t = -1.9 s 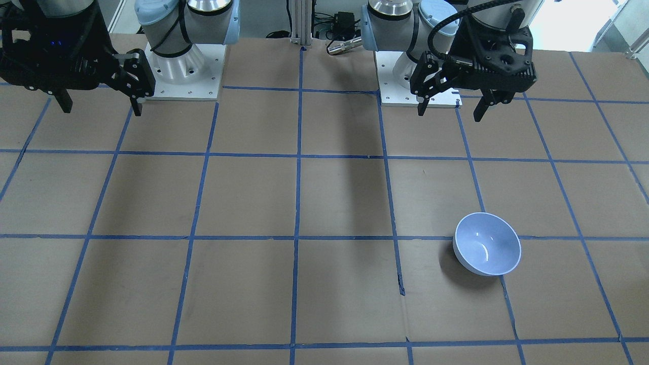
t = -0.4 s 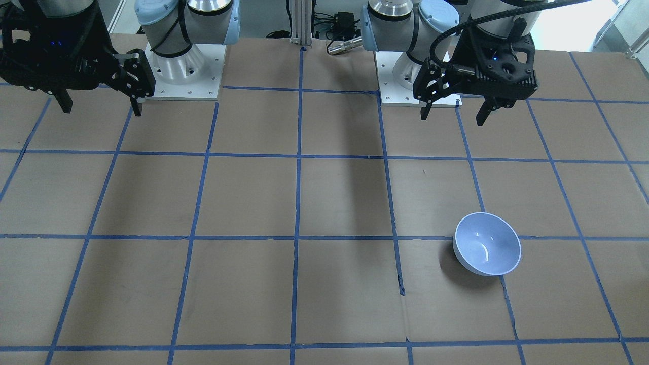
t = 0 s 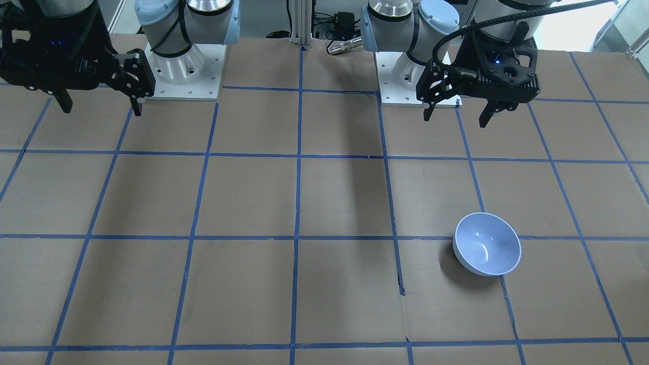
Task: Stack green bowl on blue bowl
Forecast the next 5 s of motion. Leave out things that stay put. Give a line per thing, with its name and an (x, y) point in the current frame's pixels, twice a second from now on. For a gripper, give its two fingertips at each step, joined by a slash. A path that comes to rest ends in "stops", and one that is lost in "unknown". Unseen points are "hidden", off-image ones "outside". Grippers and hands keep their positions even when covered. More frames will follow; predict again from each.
robot's left gripper: (479, 124)/(429, 117) (545, 143)/(497, 130) (619, 174)/(574, 154) outside/(632, 182) outside outside outside outside outside outside outside

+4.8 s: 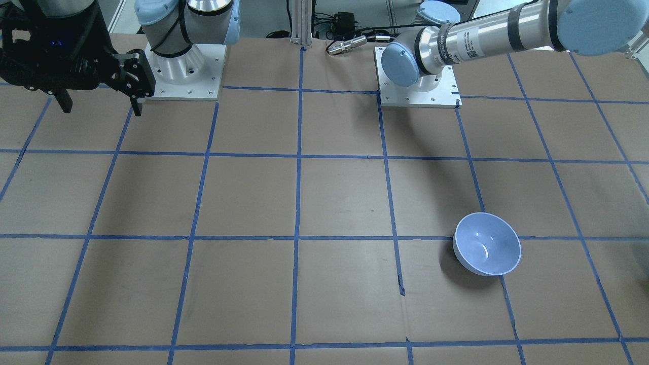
green bowl: hidden hidden (612, 266) (573, 254) (535, 242) (498, 231) (495, 234) (492, 237) stops
robot's left gripper: outside outside (592, 231)/(592, 228) (518, 210)/(517, 208) (493, 206)/(493, 204) (485, 205)/(485, 203) (485, 207)/(484, 203) (496, 216)/(487, 190) (493, 196)/(471, 159) (470, 155)/(434, 123) (468, 124)/(422, 112)

